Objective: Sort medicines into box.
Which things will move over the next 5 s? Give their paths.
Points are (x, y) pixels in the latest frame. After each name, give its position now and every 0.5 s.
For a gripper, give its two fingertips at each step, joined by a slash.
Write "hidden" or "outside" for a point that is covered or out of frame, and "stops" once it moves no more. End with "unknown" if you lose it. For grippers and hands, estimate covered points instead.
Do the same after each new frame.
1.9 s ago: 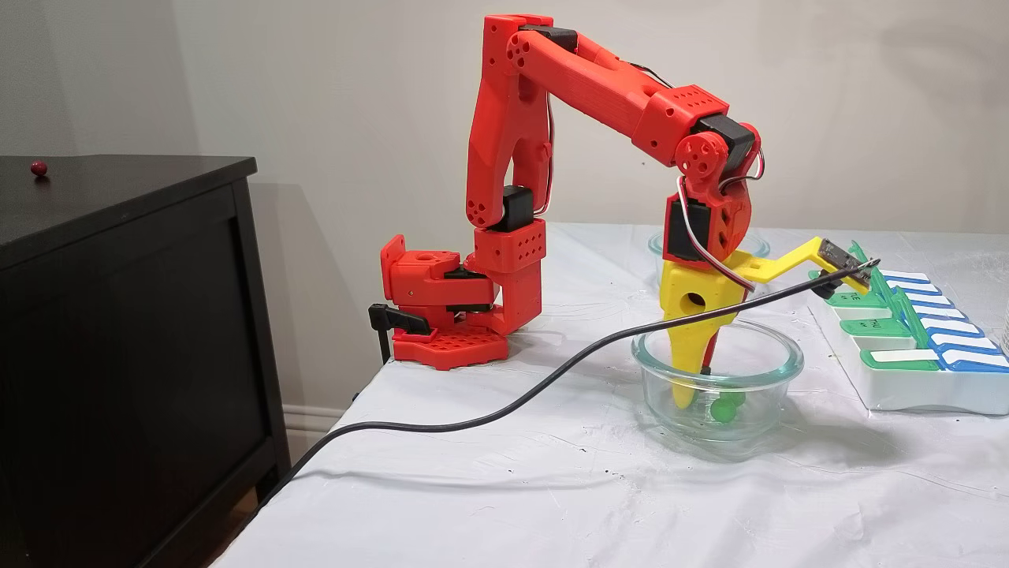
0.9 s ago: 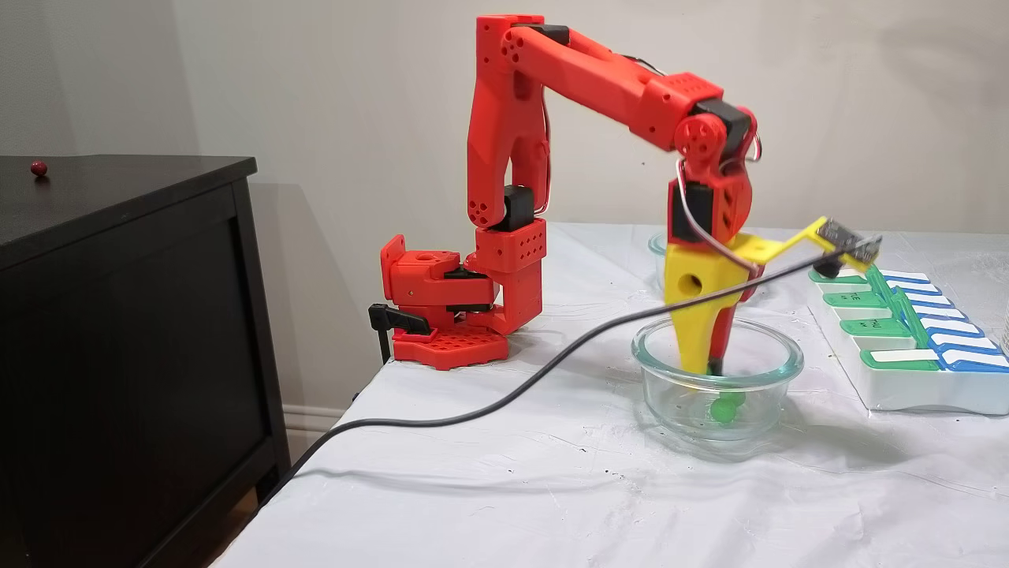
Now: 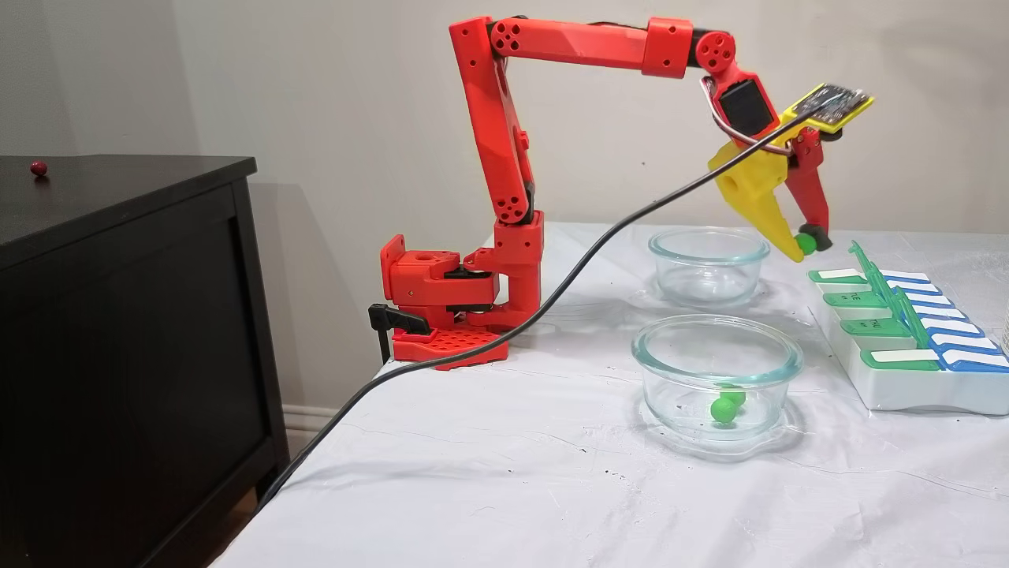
green ball: (806, 243) (823, 243) (829, 250) (836, 257) (848, 259) hidden hidden hidden hidden hidden hidden
red and yellow gripper: (799, 260)/(825, 243) (817, 260)/(841, 242) (825, 267)/(848, 248) (832, 275)/(854, 256) (843, 279)/(866, 258) (830, 282)/(858, 258) (804, 268)/(816, 260) (746, 339)/(760, 336) (711, 364)/(763, 364) (710, 375)/(770, 372) (702, 385)/(763, 388)

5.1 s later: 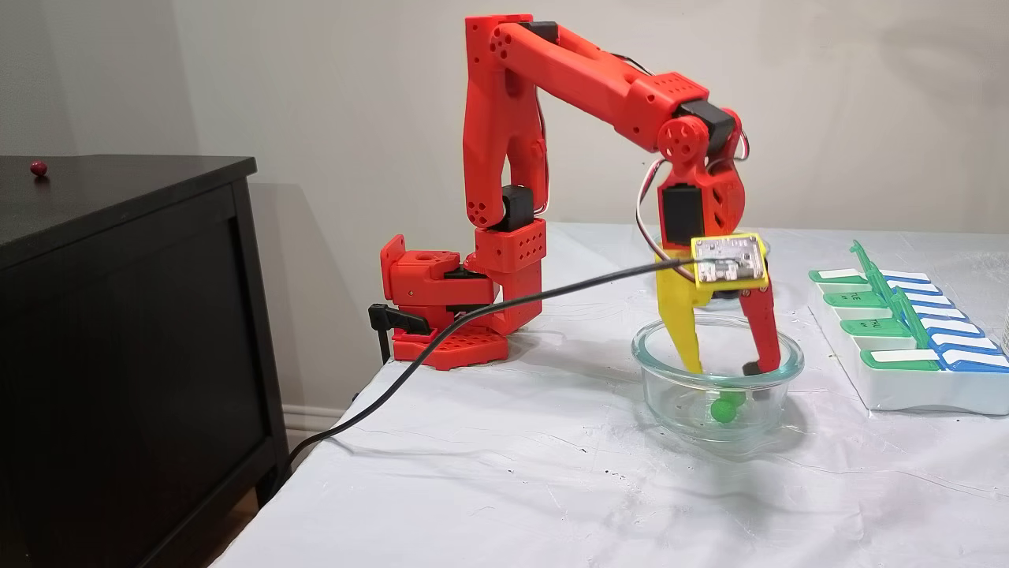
green ball: (733, 396) (733, 396) (727, 395) (719, 372) (750, 302) (812, 263) (826, 291) (853, 292) hidden hidden hidden
red and yellow gripper: (700, 387)/(761, 391) (698, 401)/(755, 404) (704, 401)/(747, 402) (703, 380)/(737, 379) (737, 315)/(769, 308) (802, 278)/(831, 263) (819, 305)/(844, 290) (845, 308)/(874, 289) (830, 319)/(871, 291) (753, 334)/(780, 321) (689, 358)/(711, 357)

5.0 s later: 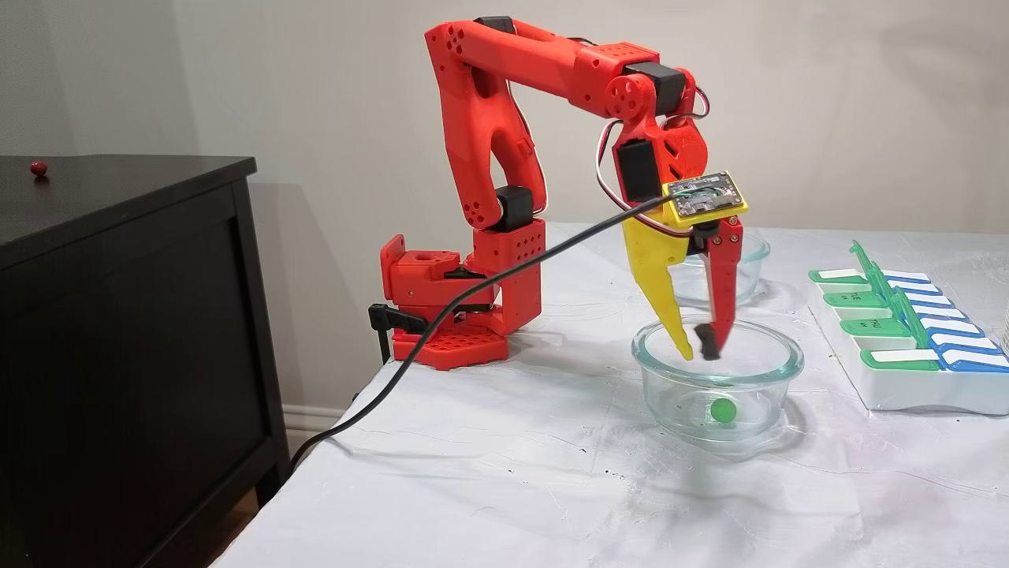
green ball: (724, 410) (724, 410) (723, 410) (721, 411) (720, 412) (734, 382) (759, 332) (783, 281) (833, 289) (865, 307) (870, 327)
red and yellow gripper: (689, 358)/(711, 357) (687, 386)/(727, 380) (705, 397)/(747, 383) (705, 408)/(744, 395) (705, 420)/(742, 407) (720, 395)/(755, 381) (745, 346)/(779, 330) (771, 297)/(802, 278) (822, 304)/(851, 286) (853, 320)/(881, 303) (859, 339)/(886, 323)

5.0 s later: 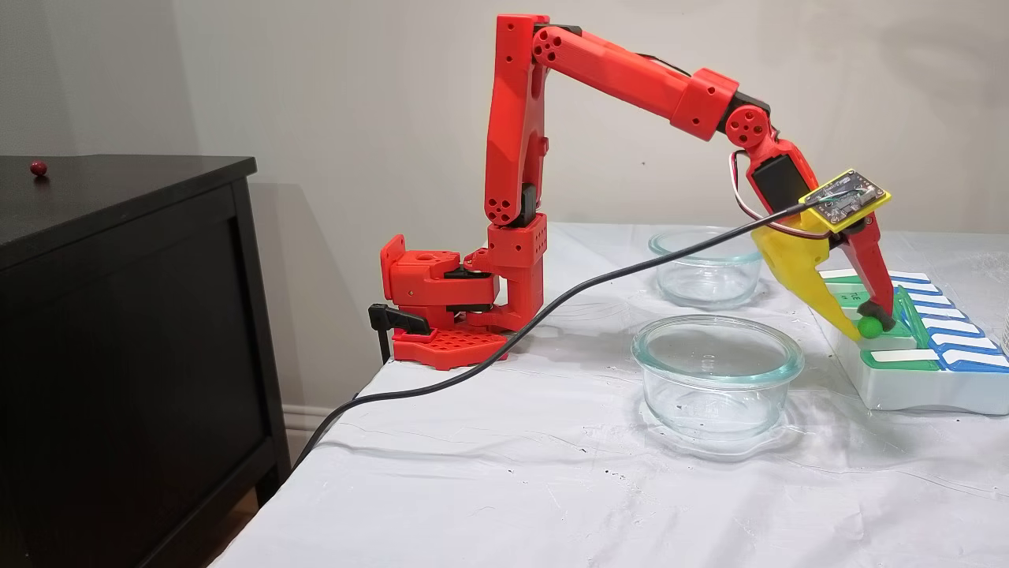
green pillbox lid: (864, 262) (864, 262) (864, 262) (864, 262) (862, 264) (850, 274) (843, 284) stops
red and yellow gripper: (859, 339)/(886, 323) (870, 341)/(913, 323) (867, 282)/(880, 271) (873, 228)/(883, 220) (868, 229)/(878, 222) (846, 260)/(856, 252) (829, 283)/(840, 275) (823, 287)/(834, 279) (864, 240)/(875, 233) (893, 257)/(902, 249) (877, 294)/(888, 286)

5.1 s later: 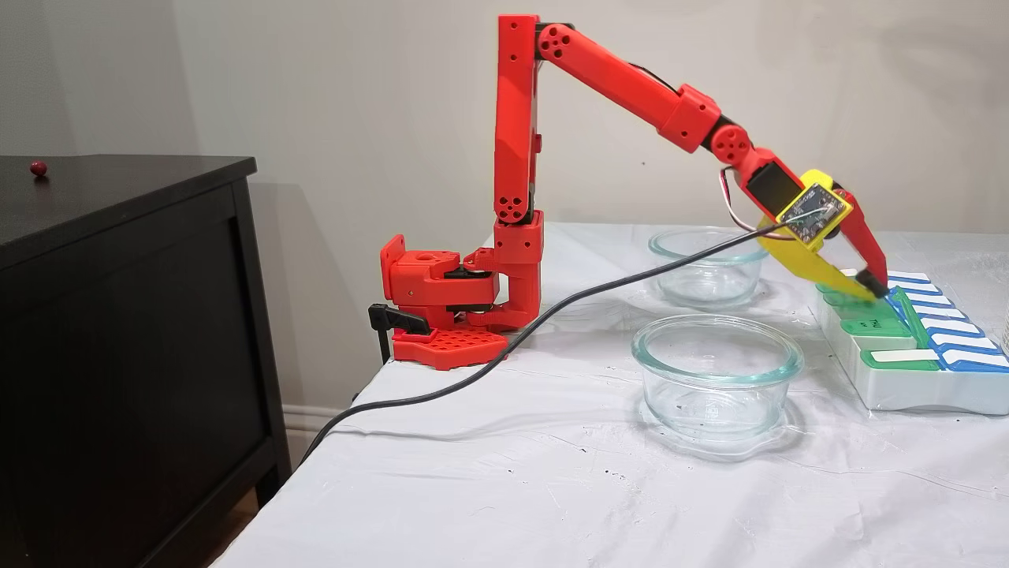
red and yellow gripper: (872, 301)/(883, 293) (877, 301)/(887, 293) (855, 300)/(865, 293) (838, 295)/(849, 287) (836, 284)/(847, 277) (835, 277)/(846, 269) (840, 290)/(851, 282) (846, 303)/(855, 296) (850, 308)/(859, 299) (860, 301)/(870, 291) (897, 260)/(908, 249)

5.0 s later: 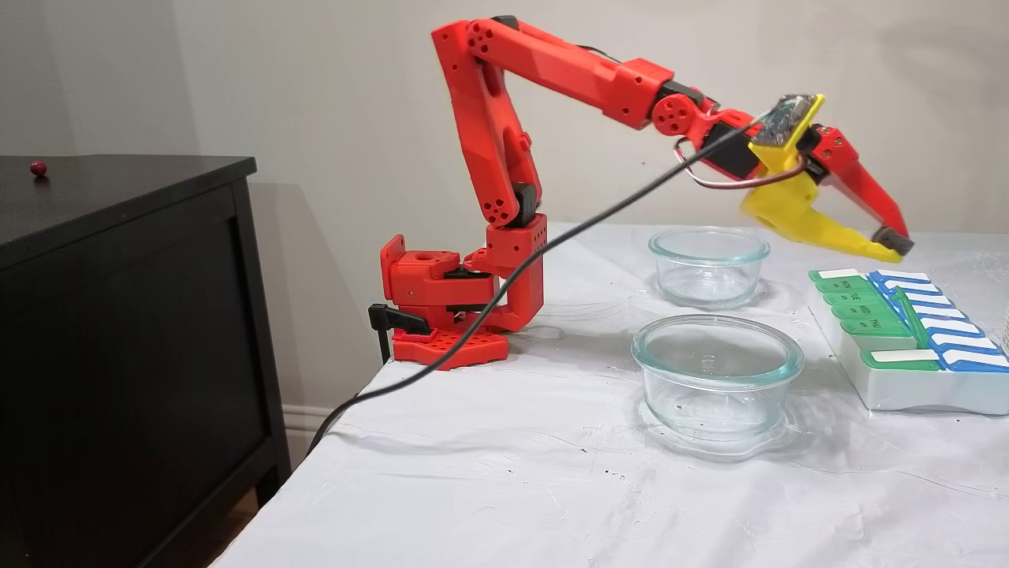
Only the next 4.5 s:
green pillbox lid: (908, 316) (908, 316) (899, 323) (892, 332) (886, 341) stops
red and yellow gripper: (897, 260)/(908, 249) (927, 298)/(938, 289) (916, 308)/(927, 298) (892, 320)/(904, 311) (869, 332)/(881, 324) (865, 334)/(877, 327) (869, 336)/(881, 328) (872, 338)/(884, 331) (868, 340)/(881, 333) (798, 364)/(814, 357)

